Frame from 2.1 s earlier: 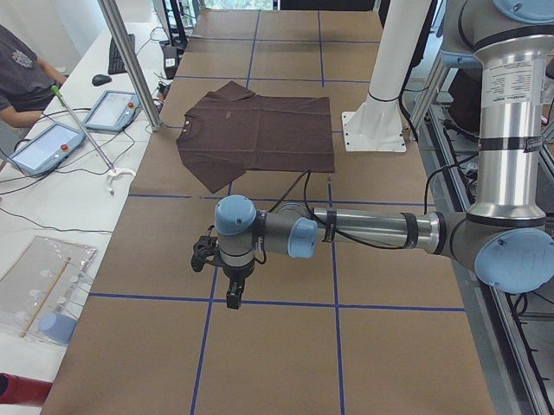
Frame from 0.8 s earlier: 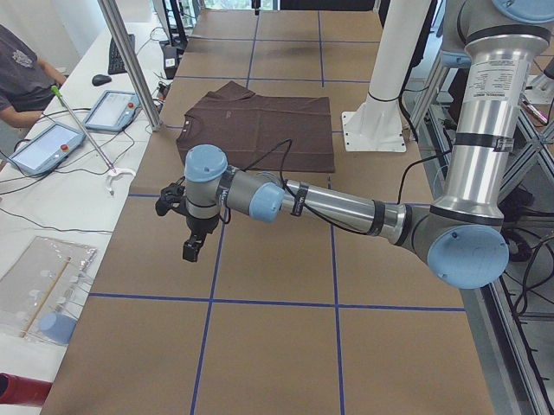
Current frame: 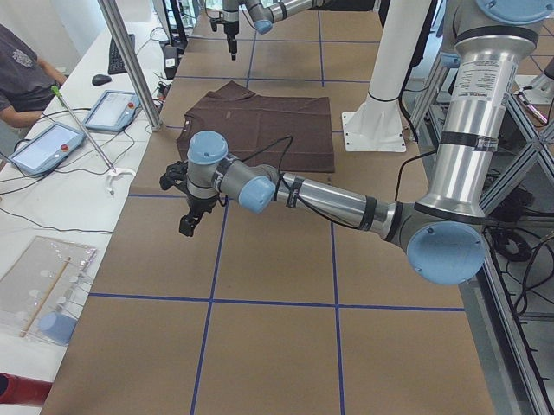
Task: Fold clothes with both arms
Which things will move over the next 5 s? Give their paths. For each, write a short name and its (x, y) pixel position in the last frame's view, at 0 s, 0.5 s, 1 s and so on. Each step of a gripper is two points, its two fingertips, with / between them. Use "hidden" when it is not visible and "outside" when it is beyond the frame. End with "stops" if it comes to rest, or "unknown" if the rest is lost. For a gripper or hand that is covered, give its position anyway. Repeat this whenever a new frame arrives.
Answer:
robot's right gripper: (234, 61)/(231, 54) (232, 75)/(230, 68) (233, 83)/(232, 74) (231, 85)/(230, 77) (232, 86)/(231, 78) (232, 85)/(231, 82) (229, 83)/(229, 83) (222, 82)/(222, 82) (222, 98)/(222, 98) (220, 108)/(220, 107) (218, 107)/(218, 99)

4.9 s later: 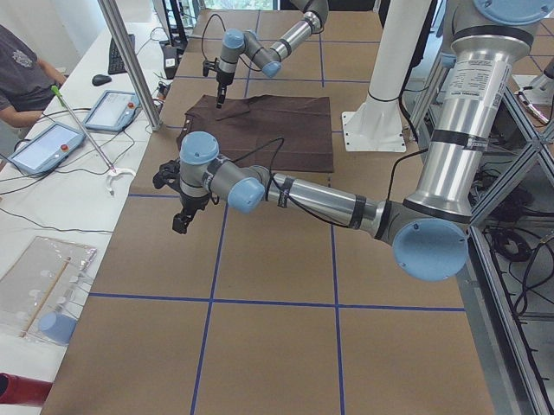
robot's left gripper: (183, 231)/(201, 210) (189, 203)/(201, 182) (205, 183)/(210, 164) (207, 186)/(209, 169) (207, 192)/(210, 175) (212, 194)/(214, 179) (212, 195)/(214, 182) (212, 194)/(213, 183) (211, 191)/(212, 185) (211, 184)/(211, 183) (210, 157)/(210, 157)
robot's right gripper: (219, 108)/(219, 103) (221, 91)/(223, 82) (233, 66)/(236, 57) (243, 56)/(243, 46) stops

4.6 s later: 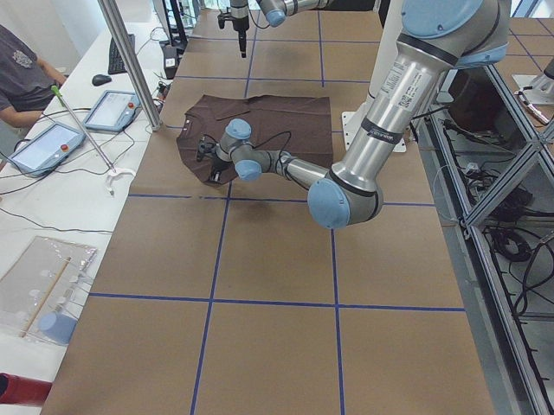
robot's left gripper: (211, 181)/(211, 181) (211, 150)/(211, 149) (215, 131)/(215, 131) (216, 133)/(215, 128) (225, 134)/(225, 117) (248, 136)/(249, 118) (260, 137)/(261, 118) stops
robot's right gripper: (245, 58)/(245, 49) (245, 58)/(245, 49) (246, 58)/(246, 49) (246, 59)/(246, 49) (253, 59)/(253, 50) (282, 78)/(284, 70) (314, 88)/(315, 81) (329, 98)/(329, 89) (330, 102)/(330, 92) (325, 101)/(325, 91) (324, 103)/(325, 92)

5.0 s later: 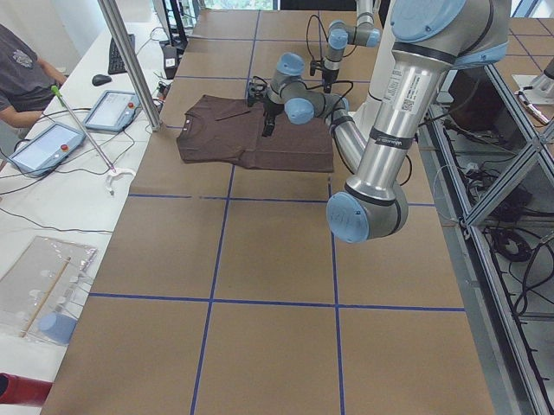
robot's left gripper: (264, 136)/(265, 118) (264, 135)/(266, 117) (264, 134)/(266, 116) (264, 134)/(266, 115) (269, 134)/(269, 115) (297, 140)/(292, 122) (318, 158)/(310, 142) (325, 167)/(316, 153) (331, 172)/(323, 158) (334, 175)/(325, 162) (334, 176)/(326, 164)
robot's right gripper: (324, 103)/(325, 92) (325, 104)/(326, 94) (326, 102)/(326, 98) (326, 100)/(326, 100) (325, 97)/(325, 97) (321, 96)/(321, 96) (318, 94)/(318, 94) stops

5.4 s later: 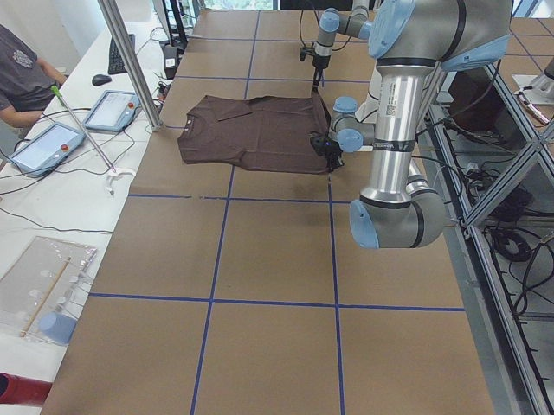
dark brown T-shirt: (258, 132) (259, 131) (260, 131) (272, 129) (277, 129) (276, 129) (265, 129) (257, 130) (254, 130) (251, 130) (249, 131)
robot's left gripper: (331, 172)/(328, 169) (330, 167)/(329, 167) (333, 157)/(332, 157) (341, 151)/(341, 150) (357, 140)/(356, 139) (341, 130)/(341, 130) (300, 125)/(300, 125) (261, 136)/(260, 135) (240, 150)/(240, 150) (233, 151)/(233, 150) (228, 153)/(227, 152)
robot's right gripper: (314, 92)/(314, 91) (314, 91)/(314, 91) (319, 85)/(319, 85) (337, 77)/(337, 77) (346, 75)/(346, 75) (329, 74)/(329, 74) (295, 72)/(295, 72) (262, 73)/(262, 72) (242, 75)/(242, 75) (236, 80)/(236, 80) (236, 82)/(236, 81)

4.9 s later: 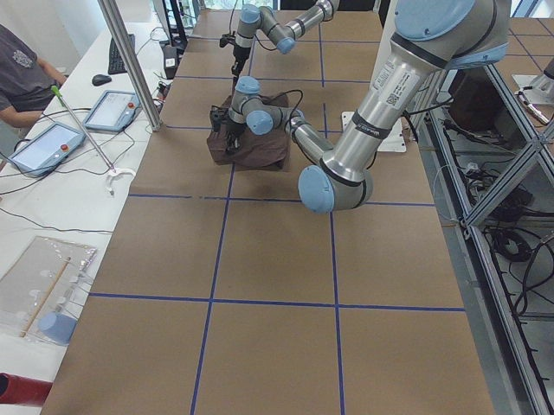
robot's left gripper: (228, 153)/(228, 152) (223, 154)/(223, 153) (218, 153)/(218, 153) (218, 153)/(218, 153) (218, 154)/(218, 153) (218, 154)/(217, 152) (220, 157)/(216, 141) (221, 151)/(217, 135) (224, 143)/(220, 126) stops
robot's right gripper: (236, 81)/(236, 81) (236, 82)/(236, 82) (231, 82)/(232, 82) (228, 79)/(228, 79) (227, 80)/(227, 80) (230, 84)/(230, 83) (229, 84)/(233, 79) (257, 89)/(262, 81) (278, 100)/(281, 91) (280, 102)/(282, 95) (281, 100)/(281, 100)

